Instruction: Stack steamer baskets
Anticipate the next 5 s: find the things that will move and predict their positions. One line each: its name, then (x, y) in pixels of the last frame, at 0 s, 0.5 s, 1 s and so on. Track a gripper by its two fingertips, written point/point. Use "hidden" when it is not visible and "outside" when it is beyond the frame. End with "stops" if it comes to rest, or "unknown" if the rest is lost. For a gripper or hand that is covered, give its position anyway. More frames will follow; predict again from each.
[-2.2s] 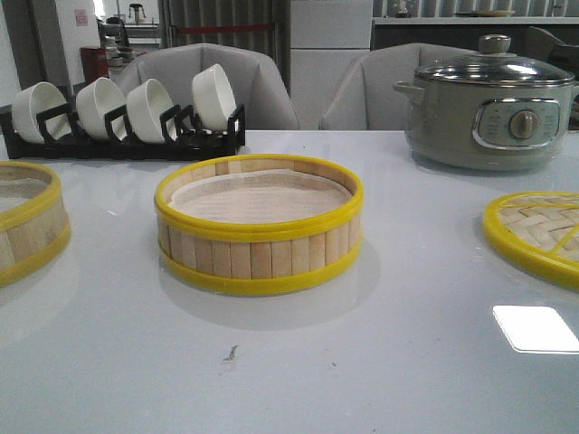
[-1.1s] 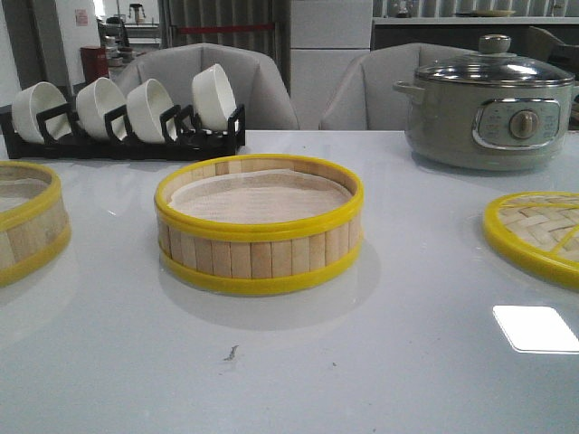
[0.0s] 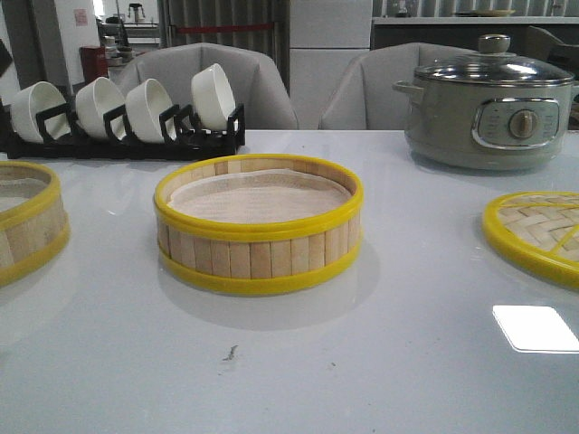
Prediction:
bamboo steamer basket with yellow rims: (27, 222) (27, 222) (39, 187) (50, 152) (183, 142) (250, 161) (250, 170) stops
robot's left gripper: outside outside/(18, 206) outside/(5, 219) (49, 136)/(63, 137) (257, 82)/(270, 82) (315, 150)/(328, 152) (321, 156)/(333, 158) (323, 157)/(335, 159) (323, 156)/(336, 158) (319, 149)/(349, 153) (329, 93)/(369, 95)

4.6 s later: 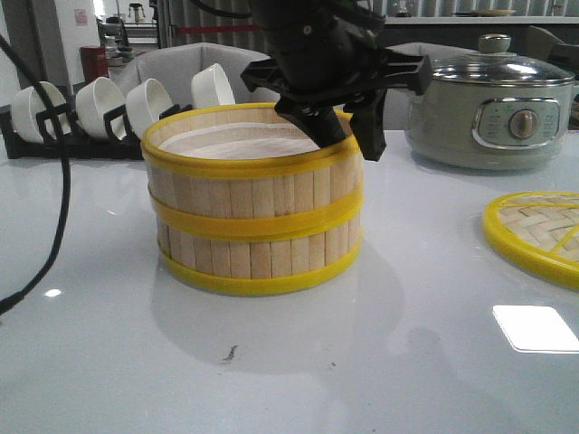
robot's left gripper: (320, 146)/(351, 149) (326, 81)/(368, 84) outside outside outside outside stops

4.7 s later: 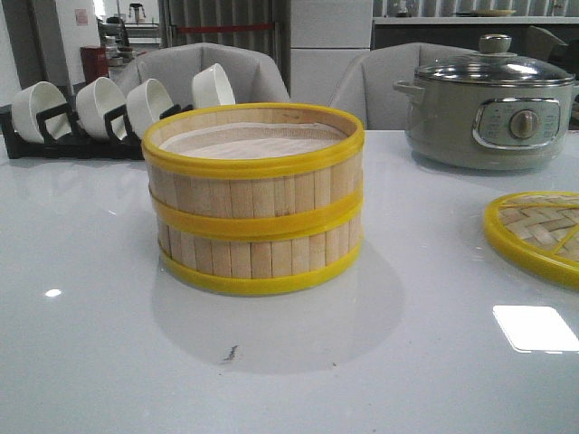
woven steamer lid with yellow rim: (539, 237) (539, 237) (539, 237) (539, 237) (539, 237) (540, 237) (533, 216) (514, 162) (413, 74) (254, 97) (252, 128)
robot's right gripper: outside outside outside outside outside outside outside (553, 175)/outside outside (244, 39)/(266, 39) (240, 71)/(263, 71)

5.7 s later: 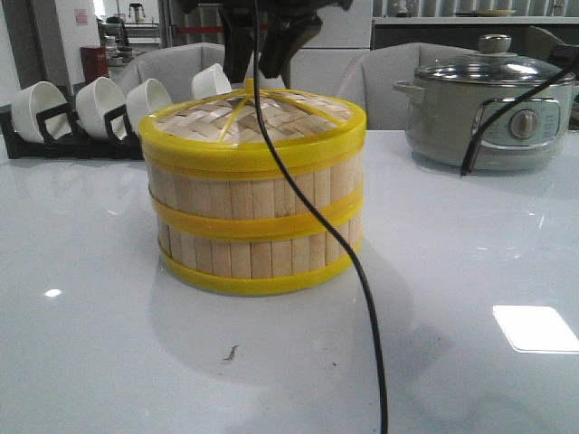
robot's right gripper: (238, 67)/(268, 65) outside outside outside outside stops

